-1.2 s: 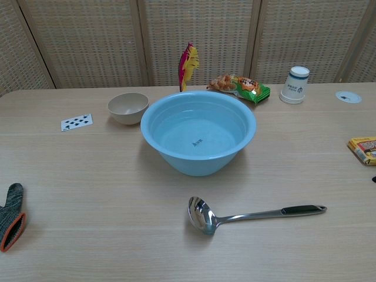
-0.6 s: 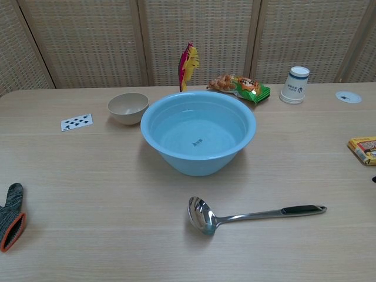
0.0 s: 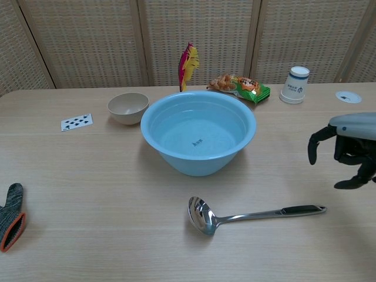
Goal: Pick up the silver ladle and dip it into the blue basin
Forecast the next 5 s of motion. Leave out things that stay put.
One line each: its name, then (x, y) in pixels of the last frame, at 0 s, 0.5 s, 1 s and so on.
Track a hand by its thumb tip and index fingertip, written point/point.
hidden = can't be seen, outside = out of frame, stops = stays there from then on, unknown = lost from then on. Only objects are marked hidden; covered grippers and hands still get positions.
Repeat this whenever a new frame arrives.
silver ladle with black grip: (247, 216) (247, 216) (247, 216) (247, 217) (253, 220) (266, 211) (267, 190) (239, 140) (216, 105) (230, 104) (233, 109)
five-fingered robot hand: (335, 186)/(313, 163) (306, 204)/(293, 190) (298, 214)/(289, 202) (294, 216)/(289, 207) (303, 217)/(297, 207) (325, 204)/(317, 193) (333, 181)/(325, 170) (305, 129)/(298, 119) (264, 91)/(260, 84) (263, 90)/(259, 83) (262, 89)/(257, 82)

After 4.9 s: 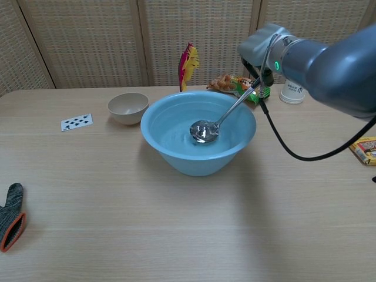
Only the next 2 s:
silver ladle with black grip: (232, 109) (239, 112) (242, 122) (252, 120) (260, 107)
five-fingered robot hand: (260, 87)/(256, 80) (268, 95)/(262, 90) (280, 104)/(274, 98) (290, 101)/(285, 93) (298, 89)/(292, 82)

